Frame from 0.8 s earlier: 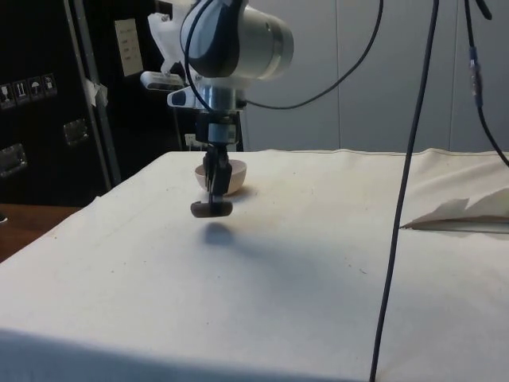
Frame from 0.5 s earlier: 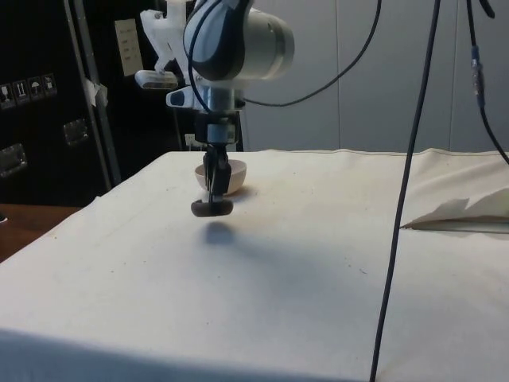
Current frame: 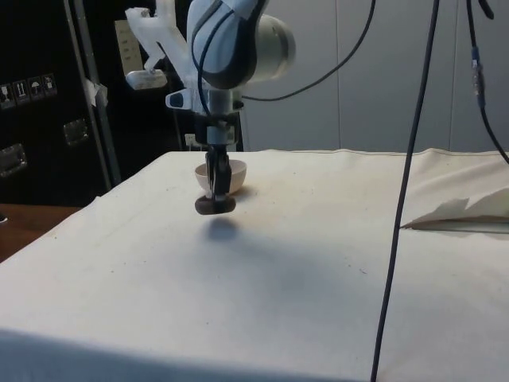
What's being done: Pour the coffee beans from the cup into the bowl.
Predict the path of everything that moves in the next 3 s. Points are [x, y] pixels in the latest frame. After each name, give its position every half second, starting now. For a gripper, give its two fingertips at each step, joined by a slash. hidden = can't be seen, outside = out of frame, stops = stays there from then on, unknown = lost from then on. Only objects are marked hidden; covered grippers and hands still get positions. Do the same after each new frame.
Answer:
small brown cup: [216, 205] [214, 205] [212, 208] [212, 216] [212, 222] stops
robot gripper: [220, 209]/[216, 201] [219, 212]/[216, 203] [218, 217]/[214, 207] [218, 225]/[214, 214] [218, 228]/[214, 216] [215, 222]/[211, 207] [212, 215]/[208, 197]

